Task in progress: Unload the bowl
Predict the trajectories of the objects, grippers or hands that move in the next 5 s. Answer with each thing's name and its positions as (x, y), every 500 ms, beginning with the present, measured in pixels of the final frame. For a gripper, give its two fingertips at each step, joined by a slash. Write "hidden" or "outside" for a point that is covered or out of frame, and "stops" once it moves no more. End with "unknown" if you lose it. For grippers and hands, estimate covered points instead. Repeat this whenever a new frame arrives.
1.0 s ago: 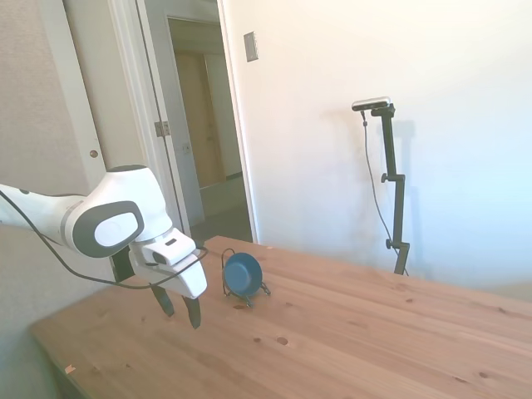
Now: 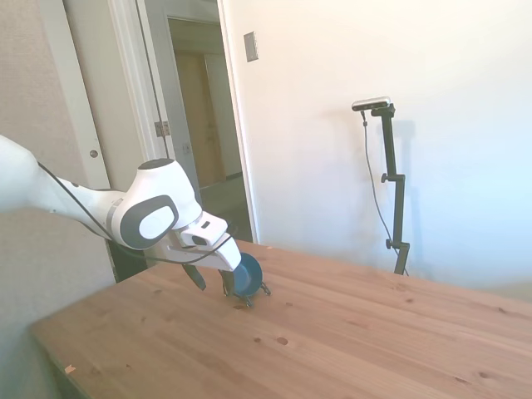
blue bowl: (243, 275) (243, 275) (243, 275) (243, 275) (243, 275) (243, 275) (243, 275) (235, 268) (228, 261) (195, 290) (189, 321)
gripper: (231, 293)/(205, 288) (237, 275)/(211, 273) (239, 281)/(213, 282) (242, 284)/(215, 285) (240, 284)/(216, 285) (234, 285)/(221, 285) (225, 283)/(223, 283) (226, 272)/(226, 272) (210, 266)/(209, 266) (171, 290)/(171, 290) (169, 330)/(169, 330)

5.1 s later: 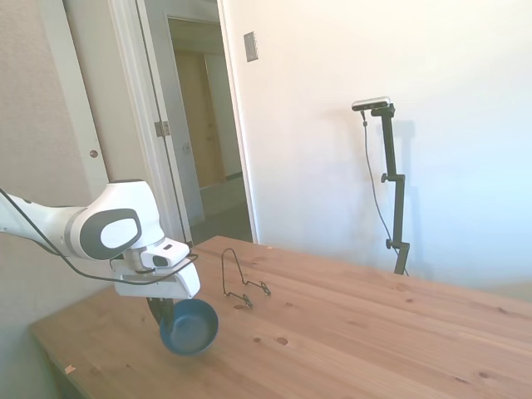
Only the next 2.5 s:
blue bowl: (189, 327) (202, 333) (216, 339) (224, 342) stops
gripper: (171, 335)/(171, 335) (193, 341)/(193, 341) (200, 340)/(200, 340) (206, 340)/(200, 340) (211, 334)/(194, 332) (214, 303)/(189, 302)

